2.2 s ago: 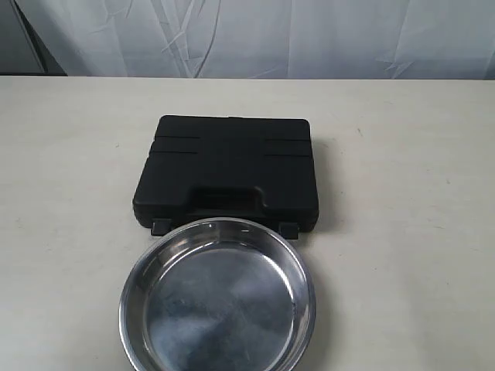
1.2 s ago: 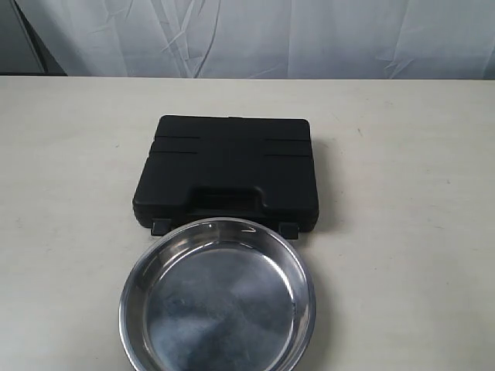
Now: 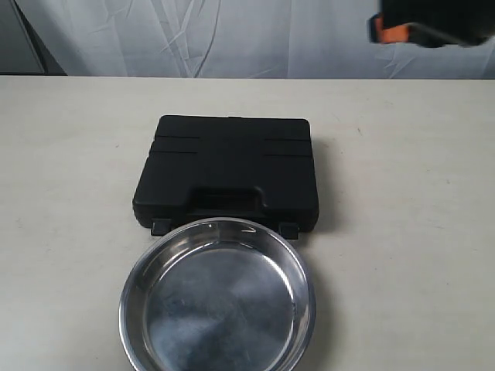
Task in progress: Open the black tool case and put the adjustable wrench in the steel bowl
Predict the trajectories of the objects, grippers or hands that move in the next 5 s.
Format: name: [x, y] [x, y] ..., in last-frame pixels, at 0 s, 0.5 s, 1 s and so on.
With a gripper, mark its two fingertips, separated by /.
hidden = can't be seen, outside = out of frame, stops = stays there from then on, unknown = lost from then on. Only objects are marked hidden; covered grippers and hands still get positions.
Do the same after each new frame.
robot's right gripper: [359, 20]/[359, 20] [230, 174]/[230, 172] [229, 198]/[235, 179] [212, 211]/[217, 190] [215, 221]/[218, 201] [211, 219]/[215, 199] [192, 240]/[200, 220] [196, 198]/[205, 179] [213, 197]/[219, 177] [211, 200]/[218, 180] [220, 211]/[227, 192]

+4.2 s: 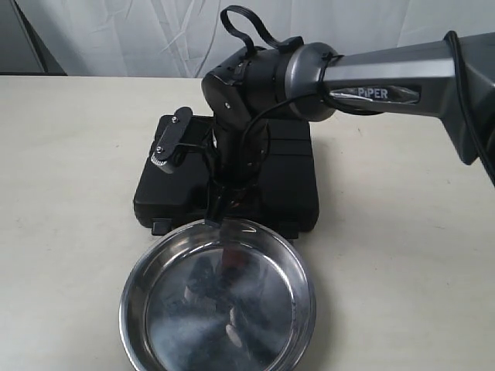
black tool case: [227, 175] [228, 173] [229, 171] [230, 169] [230, 171] [230, 172] [230, 172] [230, 172] [238, 168] [240, 169] [239, 173]
robot's right gripper: [213, 199]/[219, 179] [213, 201]/[219, 181] [219, 208]/[226, 189] [228, 188]/[231, 179] [225, 194]/[227, 183] [228, 206]/[234, 184] [222, 209]/[228, 186] [228, 215]/[232, 196] [227, 208]/[229, 196] [217, 203]/[220, 191] [214, 206]/[217, 195]

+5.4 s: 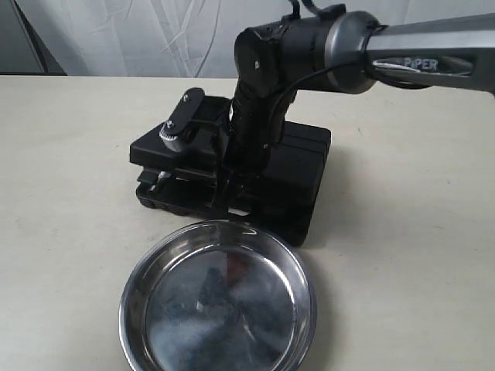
black tool case: [237, 172] [236, 158] [249, 138] [279, 122] [306, 117] [305, 135] [303, 139] stops
adjustable wrench with black handle: hidden [247, 172] [256, 167] [274, 161] [283, 158] [284, 158] [284, 158] [284, 158] [284, 158] [279, 164] [268, 177]
robot's right gripper: [208, 184]/[212, 172] [222, 102]/[225, 90] [241, 51]/[244, 40] [280, 21]/[285, 8] [306, 7]/outside [262, 91]/[267, 86] [276, 93]/[276, 93] [253, 145]/[274, 131] [251, 146]/[270, 132] [250, 153]/[268, 137] [252, 139]/[262, 131]

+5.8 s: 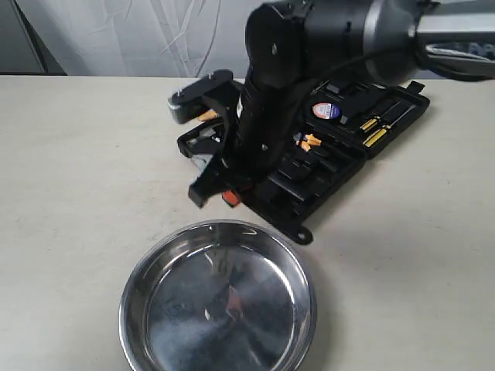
adjustable wrench with black handle: [251, 198] [235, 259] [223, 309] [221, 314] stops
robot's right gripper: [210, 183]/[223, 171] [180, 290]/[194, 272] [185, 305]/[198, 289] [180, 298]/[194, 281] [196, 199]/[197, 199] [246, 166]/[246, 166] [405, 159]/[405, 158] outside outside stops

